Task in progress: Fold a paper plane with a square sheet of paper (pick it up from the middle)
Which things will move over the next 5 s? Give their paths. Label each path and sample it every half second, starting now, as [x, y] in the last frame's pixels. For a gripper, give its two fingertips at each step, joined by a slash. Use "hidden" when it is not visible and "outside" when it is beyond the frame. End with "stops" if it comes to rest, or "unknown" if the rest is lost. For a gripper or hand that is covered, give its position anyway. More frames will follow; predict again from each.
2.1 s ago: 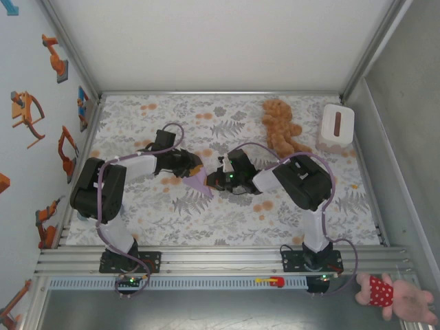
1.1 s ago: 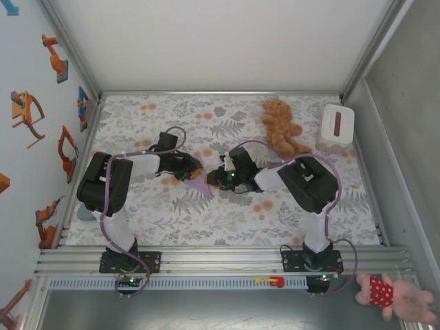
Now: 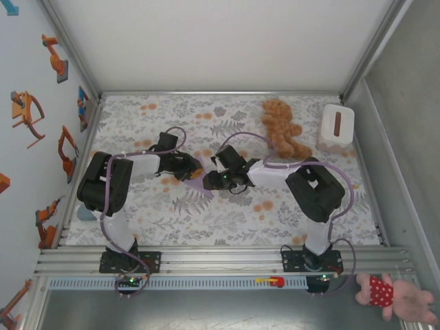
robot's right gripper: [205, 186]/[214, 185] [208, 187]/[214, 187] [209, 187]/[214, 187] [209, 187]/[214, 187] [209, 187]/[214, 187] [210, 178]/[215, 178] [202, 185]/[204, 185] [201, 186]/[203, 186] [201, 187]/[203, 187] [202, 189]/[204, 189] [206, 193]/[208, 193]

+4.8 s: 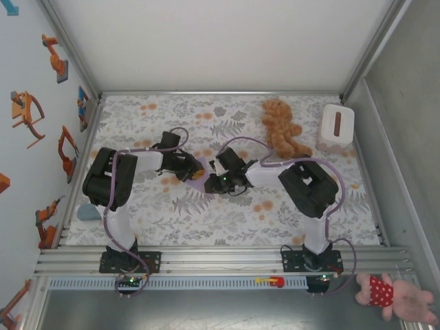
robot's left gripper: [202, 175]/[204, 173] [202, 175]/[204, 173] [202, 175]/[203, 173] [202, 175]/[203, 173] [202, 175]/[204, 173] [202, 175]/[204, 173] [202, 175]/[204, 173] [202, 175]/[203, 173] [202, 175]/[203, 173] [196, 167]/[198, 165] [191, 164]/[194, 161]
robot's right gripper: [205, 191]/[207, 192] [208, 194]/[210, 195] [213, 200]/[214, 200] [214, 192]/[217, 192] [208, 192]/[215, 191] [210, 193]/[214, 192] [210, 187]/[213, 186] [203, 189]/[203, 189] stops

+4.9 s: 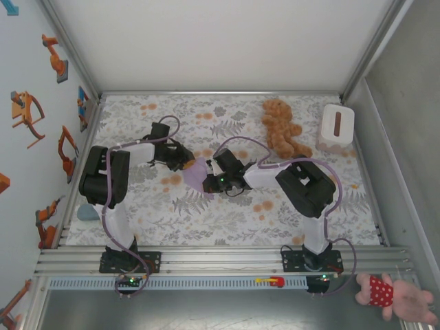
robot's left gripper: [193, 164]/[195, 162] [192, 159]/[194, 158] [202, 172]/[202, 172] [205, 177]/[206, 177] [204, 178]/[204, 178] [188, 164]/[188, 164] [176, 153]/[176, 153] [199, 169]/[200, 169] [195, 169]/[195, 168] stops
robot's right gripper: [204, 190]/[204, 190] [204, 190]/[204, 190] [204, 190]/[204, 190] [204, 190]/[204, 190] [204, 190]/[204, 190] [204, 191]/[205, 191] [204, 191]/[205, 191] [204, 191]/[204, 191] [205, 191]/[205, 191] [198, 181]/[198, 181] [200, 182]/[200, 182]

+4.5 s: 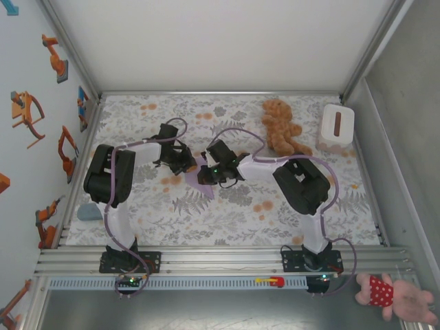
purple folded paper sheet: [197, 174] [197, 174] [197, 174] [197, 174] [196, 174] [196, 175] [196, 175] [195, 175] [193, 157] [193, 143] [194, 141]
robot's left gripper: [195, 168]/[195, 168] [195, 168]/[195, 168] [195, 168]/[195, 168] [195, 167]/[196, 166] [177, 161]/[184, 154] [172, 171]/[180, 162] [172, 171]/[180, 161] [173, 171]/[181, 162] [179, 160]/[186, 150] [192, 148]/[196, 143] [197, 146]/[199, 143]
robot's right gripper: [198, 181]/[198, 181] [200, 182]/[200, 182] [211, 195]/[211, 195] [218, 200]/[218, 200] [205, 175]/[209, 175] [202, 175]/[206, 176] [204, 175]/[207, 175] [202, 178]/[203, 178] [199, 154]/[199, 154] [200, 141]/[200, 141] [200, 134]/[200, 134]

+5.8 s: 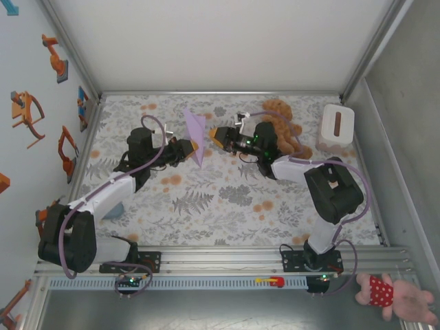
purple folded paper sheet: [195, 136] [189, 138] [187, 151] [190, 158] [190, 162] [192, 164] [193, 164] [198, 166] [211, 170] stops
robot's left gripper: [197, 148]/[198, 148] [193, 150]/[193, 150] [184, 161]/[186, 161] [184, 170]/[186, 170] [190, 172]/[196, 175] [204, 176]/[217, 177] [183, 173]/[197, 169] [183, 172]/[194, 167] [202, 180]/[208, 176] [207, 173]/[212, 169] [205, 176]/[210, 173]
robot's right gripper: [209, 133]/[210, 136] [223, 141]/[227, 144] [248, 146]/[256, 149] [256, 154]/[265, 157] [258, 155]/[266, 158] [257, 152]/[266, 156] [248, 157]/[257, 161] [243, 160]/[251, 164] [227, 168]/[234, 173] [222, 174]/[228, 178] [220, 176]/[227, 181]

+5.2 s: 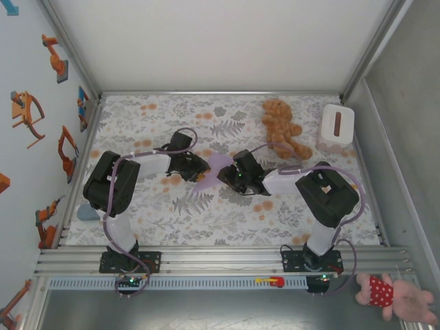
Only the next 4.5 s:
purple folded paper sheet: [214, 171] [214, 171] [214, 171] [214, 171] [215, 169] [220, 166] [222, 168] stops
robot's left gripper: [205, 176]/[209, 172] [206, 176]/[210, 172] [206, 176]/[210, 172] [205, 177]/[210, 172] [199, 171]/[209, 167] [203, 176]/[218, 180] [212, 177]/[221, 184] [215, 177]/[220, 181] [217, 179]/[219, 180] [219, 182]/[220, 183]
robot's right gripper: [219, 177]/[225, 182] [218, 177]/[224, 181] [217, 172]/[220, 174] [221, 172]/[221, 172] [224, 168]/[224, 168] [227, 166]/[227, 166] [228, 166]/[228, 167] [227, 166]/[227, 167] [233, 162]/[238, 171] [245, 162]/[253, 170]

